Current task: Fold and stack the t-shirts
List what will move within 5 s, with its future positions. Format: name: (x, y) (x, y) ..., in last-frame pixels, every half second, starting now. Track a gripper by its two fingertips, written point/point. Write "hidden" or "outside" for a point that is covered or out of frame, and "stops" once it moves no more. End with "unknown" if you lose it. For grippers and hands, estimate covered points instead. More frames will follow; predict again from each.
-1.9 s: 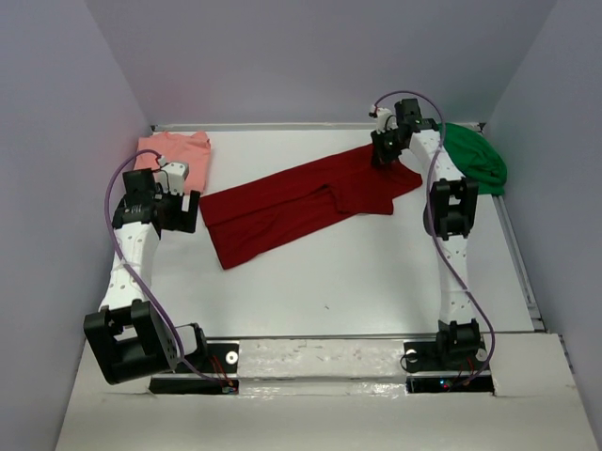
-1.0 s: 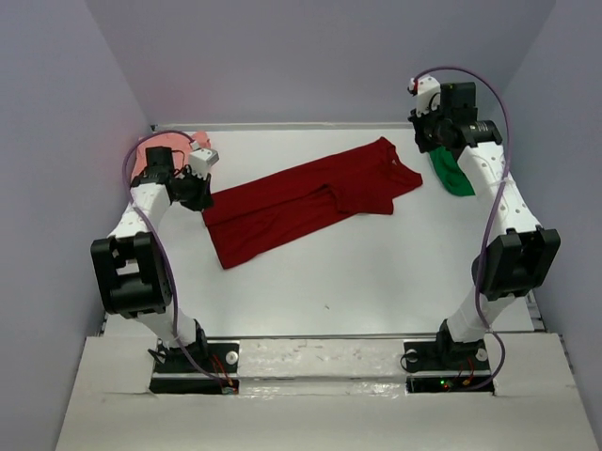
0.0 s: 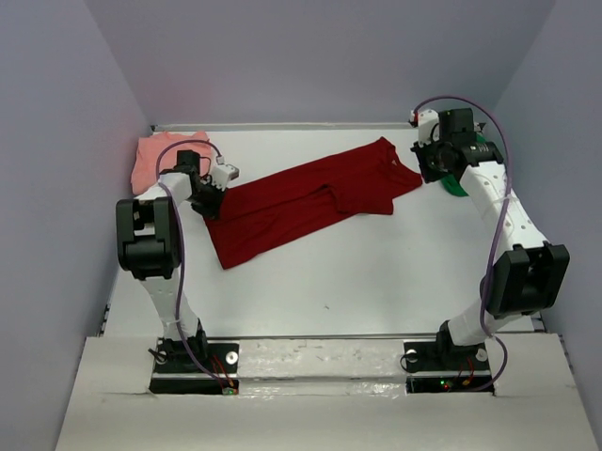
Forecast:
dark red t-shirt: (309, 200) (309, 210) (309, 210) (309, 210) (308, 208) (308, 208) (308, 208) (308, 208) (311, 205) (319, 198) (324, 194)
robot's left gripper: (220, 218)/(220, 218) (228, 243)/(228, 243) (236, 249)/(236, 249) (238, 244)/(238, 244) (238, 225)/(238, 225) (231, 221)/(231, 221) (232, 218)/(232, 218) stops
robot's right gripper: (423, 173)/(423, 173) (402, 187)/(402, 187) (390, 179)/(390, 179) (387, 186)/(387, 186) (379, 174)/(379, 174) (361, 167)/(361, 167) (367, 199)/(367, 199) (356, 204)/(356, 204) (355, 202)/(355, 202) (369, 185)/(369, 185) (374, 184)/(374, 184)

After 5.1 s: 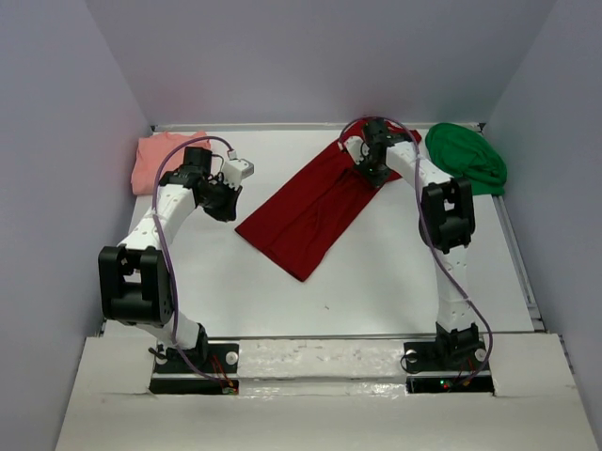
dark red t-shirt: (325, 194) (325, 194) (325, 194) (323, 195) (322, 198) (329, 216) (340, 235) (350, 242) stops
robot's left gripper: (237, 218)/(237, 218) (251, 210)/(251, 210) (278, 179)/(278, 179) (291, 194)/(291, 194) (292, 205)/(292, 205) (285, 229)/(285, 229) (315, 265)/(315, 265) (339, 279)/(339, 279) (329, 268)/(329, 268) (275, 194)/(275, 194) (229, 202)/(229, 202)
robot's right gripper: (374, 186)/(374, 186) (396, 154)/(396, 154) (429, 214)/(429, 214) (435, 212)/(435, 212) (436, 212)/(436, 212) (434, 218)/(434, 218) (432, 220)/(432, 220) (432, 222)/(432, 222) (421, 218)/(421, 218) (395, 172)/(395, 172) (375, 177)/(375, 177)

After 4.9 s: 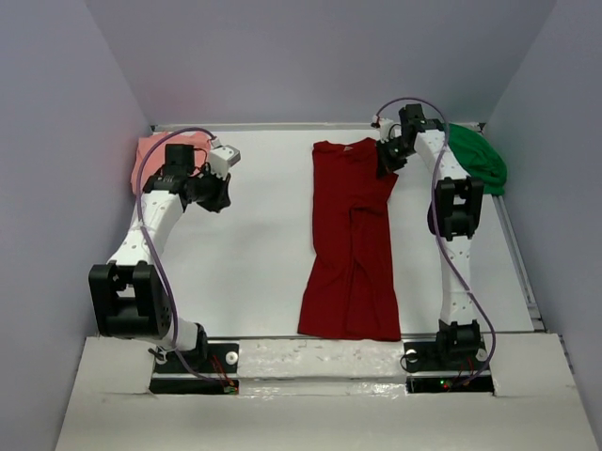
dark red t-shirt: (351, 242) (350, 245) (343, 244) (340, 237) (341, 231) (342, 224) (342, 223) (342, 223) (342, 223) (342, 223) (340, 217)
robot's left gripper: (231, 203)/(231, 203) (220, 209)/(220, 209) (210, 208)/(210, 208) (199, 209)/(199, 209) (200, 210)/(200, 210) (265, 186)/(265, 186) (338, 205)/(338, 205) (334, 207)/(334, 207) (330, 196)/(330, 196) (326, 193)/(326, 193) (324, 184)/(324, 184)
robot's right gripper: (376, 176)/(376, 176) (364, 195)/(364, 195) (349, 189)/(349, 189) (343, 167)/(343, 167) (347, 158)/(347, 158) (379, 166)/(379, 166) (374, 220)/(374, 220) (369, 236)/(369, 236) (370, 249)/(370, 249) (367, 252)/(367, 252) (362, 248)/(362, 248)

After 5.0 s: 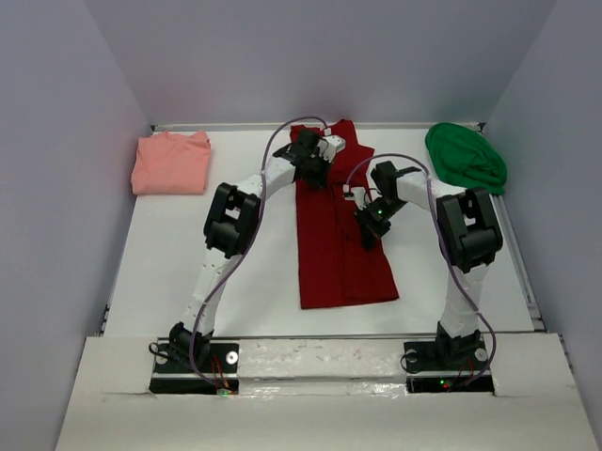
dark red t-shirt: (340, 217) (339, 214) (339, 212) (339, 211) (339, 211) (339, 211) (340, 208) stops
robot's left gripper: (324, 185)/(324, 185) (307, 171)/(307, 171) (300, 164)/(300, 164) (305, 143)/(305, 143) (320, 165)/(320, 165) (322, 181)/(322, 181) (326, 176)/(326, 176) (321, 168)/(321, 168) (319, 155)/(319, 155) (248, 175)/(248, 175) (188, 200)/(188, 200)
robot's right gripper: (362, 249)/(362, 249) (356, 227)/(356, 227) (361, 230)/(361, 230) (365, 200)/(365, 200) (375, 215)/(375, 215) (376, 220)/(376, 220) (376, 224)/(376, 224) (377, 226)/(377, 226) (381, 233)/(381, 233) (376, 243)/(377, 243) (367, 250)/(370, 247)

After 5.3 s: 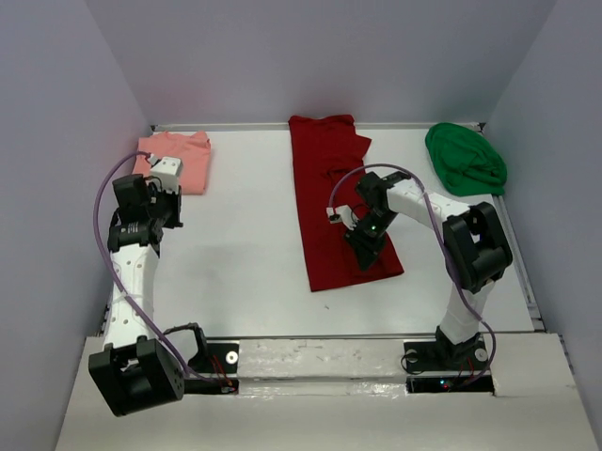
robot's right gripper: (362, 271)/(364, 268) (363, 277)/(365, 273) (354, 281)/(356, 276) (351, 271)/(353, 265) (354, 276)/(357, 270) (355, 274)/(355, 274) (355, 274)/(355, 274) (343, 275)/(343, 275) (336, 284)/(336, 284) (329, 288)/(329, 288) (325, 266)/(326, 262)

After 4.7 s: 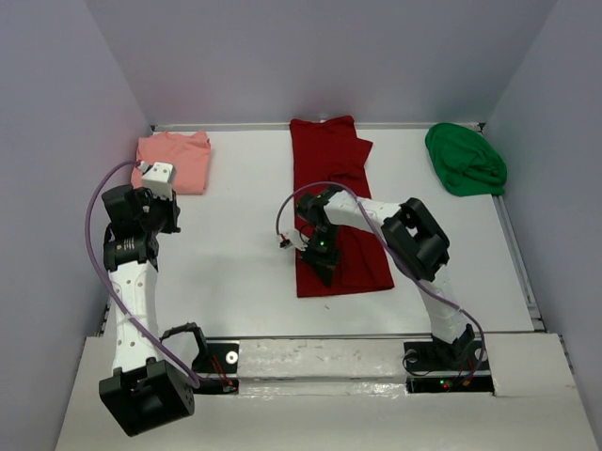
robot's left gripper: (179, 209)/(179, 209) (190, 192)/(190, 192) (229, 218)/(236, 220) (256, 246)/(259, 246) (262, 247)/(264, 247) (266, 231)/(269, 232) (298, 272)/(298, 272) (296, 284)/(301, 284) (295, 295)/(299, 295) (307, 295)/(309, 295) (302, 291)/(311, 293)
robot's right gripper: (326, 286)/(326, 286) (335, 244)/(339, 233) (401, 236)/(408, 232) (385, 255)/(391, 253) (383, 252)/(383, 252) (383, 244)/(386, 243) (383, 257)/(389, 256) (380, 257)/(389, 255) (381, 256)/(391, 254) (386, 252)/(396, 250) (388, 252)/(398, 250)

